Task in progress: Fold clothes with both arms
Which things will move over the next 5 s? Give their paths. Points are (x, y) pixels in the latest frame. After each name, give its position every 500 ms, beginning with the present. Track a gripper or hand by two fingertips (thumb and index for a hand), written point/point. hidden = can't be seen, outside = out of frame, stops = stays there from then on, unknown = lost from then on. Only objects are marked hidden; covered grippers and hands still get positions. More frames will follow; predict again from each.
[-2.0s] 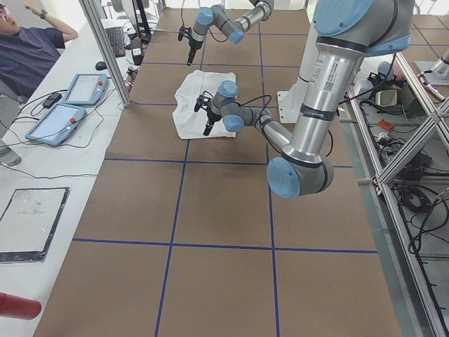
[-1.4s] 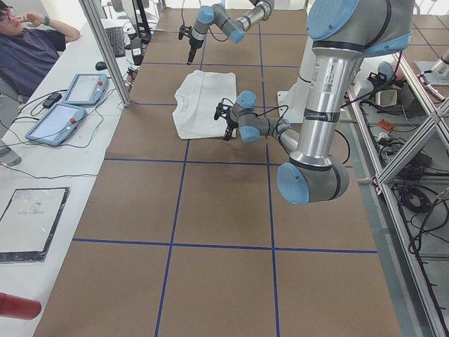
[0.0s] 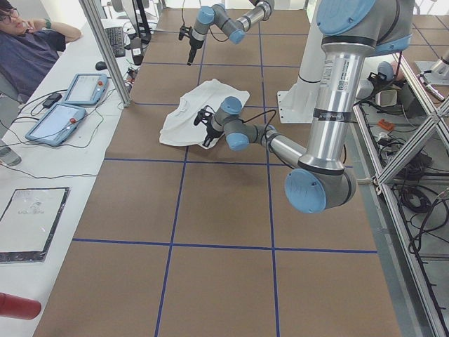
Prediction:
white shirt: (202, 114) (187, 124) (179, 128) (177, 129) (177, 129) (177, 129) (177, 129) (178, 128) (179, 126) (185, 120) (197, 111)
robot's left gripper: (205, 145)/(205, 144) (152, 147)/(152, 146) (135, 137)/(136, 136) (144, 139)/(153, 130) (147, 141)/(157, 129) (149, 142)/(159, 130) stops
robot's right gripper: (189, 65)/(192, 55) (190, 66)/(192, 56) (192, 68)/(195, 59) (196, 82)/(202, 74) (202, 102)/(209, 95) (207, 106)/(212, 100) (208, 106)/(212, 101) (210, 105)/(211, 104) (209, 101)/(209, 101) (217, 82)/(218, 81) (237, 78)/(237, 78)

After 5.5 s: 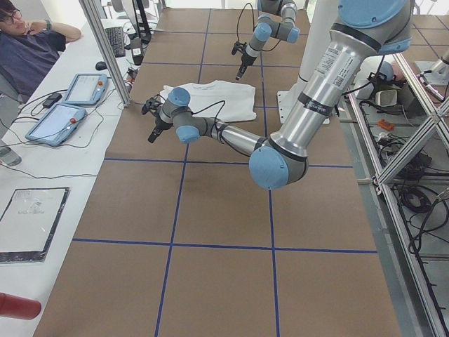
robot's right gripper: (237, 80)/(239, 76) (213, 80)/(217, 70) (190, 85)/(196, 74) (181, 92)/(187, 81) (179, 95)/(185, 84) (182, 97)/(187, 86) (184, 94)/(187, 81) (182, 81)/(182, 67) (183, 76)/(182, 63) (194, 87)/(196, 75) (207, 93)/(210, 80)

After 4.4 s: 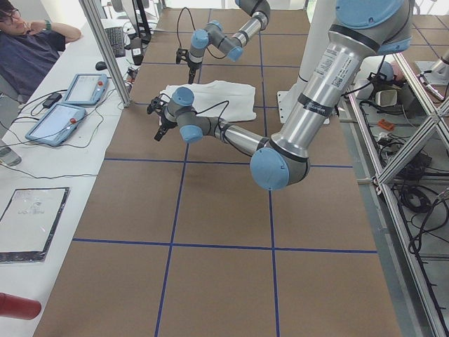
robot's left gripper: (157, 139)/(167, 127) (158, 140)/(167, 127) (158, 140)/(168, 127) (159, 140)/(168, 128) (159, 140)/(169, 127) (177, 128)/(184, 114) (218, 118)/(221, 102) (242, 122)/(241, 107) (248, 121)/(248, 107) (250, 118)/(249, 111) (249, 114)/(249, 113)
robot's right gripper: (190, 84)/(192, 72) (204, 91)/(206, 79) (215, 94)/(217, 81) (219, 90)/(220, 76) (222, 74)/(221, 61) (223, 64)/(221, 52) (228, 60)/(228, 52) (231, 57)/(231, 52) stops

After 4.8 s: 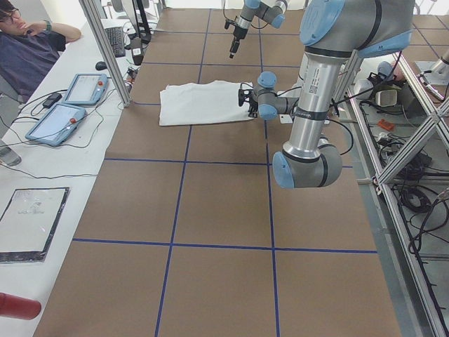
white shirt: (208, 103) (207, 103) (207, 103) (207, 103) (207, 103) (206, 103) (206, 103) (206, 103) (206, 103) (208, 102) (219, 102)
robot's left gripper: (250, 117)/(250, 111) (249, 112)/(249, 112) (248, 111)/(248, 111) (248, 111)/(248, 111) (248, 109)/(248, 109) (248, 108)/(248, 108) (248, 108)/(248, 108) (248, 107)/(248, 107) (248, 107)/(248, 106) (249, 105)/(249, 104) (259, 90)/(259, 90)
robot's right gripper: (231, 59)/(231, 53) (232, 62)/(234, 58) (238, 73)/(245, 69) (247, 86)/(256, 82) (248, 88)/(256, 85) (248, 89)/(256, 86) (247, 91)/(255, 87) (247, 91)/(254, 88) (248, 91)/(249, 91) (248, 85)/(249, 85) (259, 69)/(259, 69)

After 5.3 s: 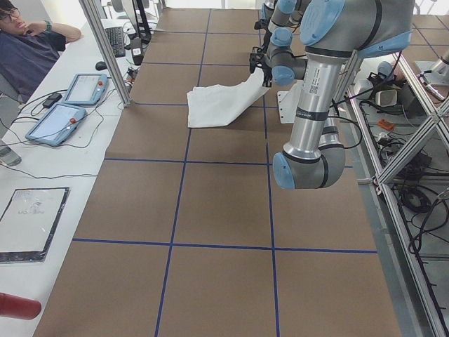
white shirt: (225, 102) (221, 103) (216, 104) (212, 106) (208, 107) (205, 108) stops
person's hand with wristwatch: (26, 34)/(19, 28) (25, 33)/(18, 26) (25, 32)/(18, 24) (22, 27)/(15, 18) (18, 21)/(12, 12) (17, 17)/(10, 8) stops
robot's left gripper: (264, 86)/(264, 85) (246, 87)/(246, 87) (220, 95)/(220, 95) (202, 106)/(202, 106) (193, 112)/(193, 111) (186, 116)/(187, 112) (180, 121)/(186, 108) stops
robot's right gripper: (260, 64)/(261, 64) (242, 65)/(242, 65) (218, 73)/(219, 73) (205, 82)/(205, 82) (197, 86)/(197, 86) (191, 89)/(193, 88) (190, 92)/(198, 87) (192, 95)/(201, 88) (189, 94)/(197, 88) (190, 94)/(195, 91) (191, 91)/(192, 91)

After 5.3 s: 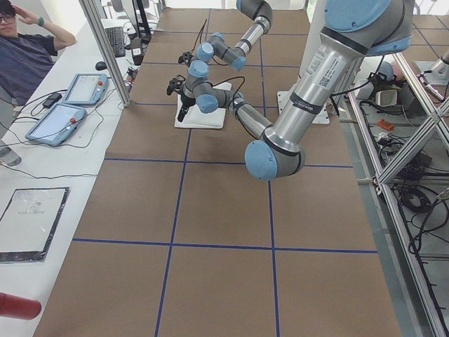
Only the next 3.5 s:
robot's right gripper: (188, 86)/(188, 86) (184, 86)/(187, 83) (186, 94)/(193, 84) (201, 104)/(206, 93) (198, 103)/(203, 93) (184, 98)/(191, 89) (175, 93)/(182, 84) (179, 74)/(182, 64)

